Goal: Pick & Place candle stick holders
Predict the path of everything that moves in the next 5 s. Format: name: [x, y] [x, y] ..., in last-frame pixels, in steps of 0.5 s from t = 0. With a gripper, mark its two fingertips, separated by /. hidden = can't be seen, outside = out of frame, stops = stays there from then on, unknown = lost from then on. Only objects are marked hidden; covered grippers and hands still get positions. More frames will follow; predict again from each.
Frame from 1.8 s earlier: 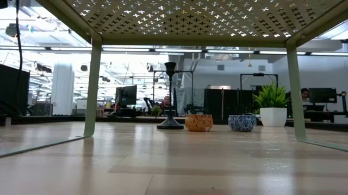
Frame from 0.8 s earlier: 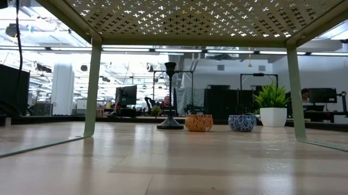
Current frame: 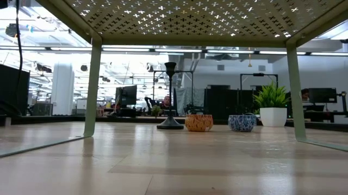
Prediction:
orange speckled glass candle holder: [199, 123] [199, 123] [199, 123] [199, 123] [199, 123] [199, 123] [199, 123] [199, 123] [199, 123] [199, 123] [203, 117]
black robot gripper: outside outside outside [270, 61]/[277, 58] [255, 78]/[258, 84] [232, 86]/[236, 92] [203, 100]/[214, 95] [185, 110]/[199, 99] [196, 119]/[194, 111] [195, 124]/[195, 116] [198, 123]/[199, 113]

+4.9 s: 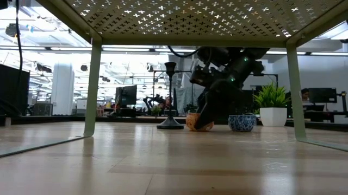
orange speckled glass candle holder: [200, 122] [214, 96] [228, 70] hidden hidden hidden hidden hidden hidden hidden hidden
black robot gripper: [196, 129]/[197, 118] [209, 102]/[209, 97] [222, 74]/[221, 76] outside outside outside outside outside outside outside outside

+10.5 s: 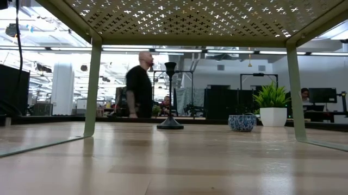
black robot gripper: outside outside outside outside outside [241, 60]/[247, 57] [224, 65]/[230, 64] [197, 73]/[201, 77] [169, 81]/[172, 89] [167, 87]/[170, 92] [167, 89]/[169, 91]

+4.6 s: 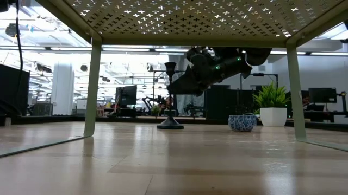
tall black candlestick holder: [170, 96] [170, 96] [198, 46] hidden hidden hidden hidden hidden hidden hidden hidden

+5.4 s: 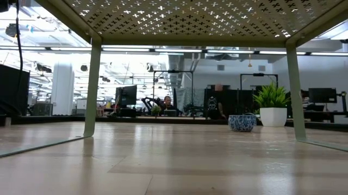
blue speckled glass candle holder: [242, 123] [242, 123] [242, 123] [242, 123] [242, 123] [242, 123] [242, 123] [242, 123] [241, 122] [241, 112] [240, 92]
black robot gripper: outside outside outside outside [284, 60]/[288, 62] [254, 75]/[260, 82] [242, 87]/[244, 99] [238, 103]/[241, 107] [234, 118]/[239, 115] [231, 116]/[237, 110] [229, 92]/[235, 89]

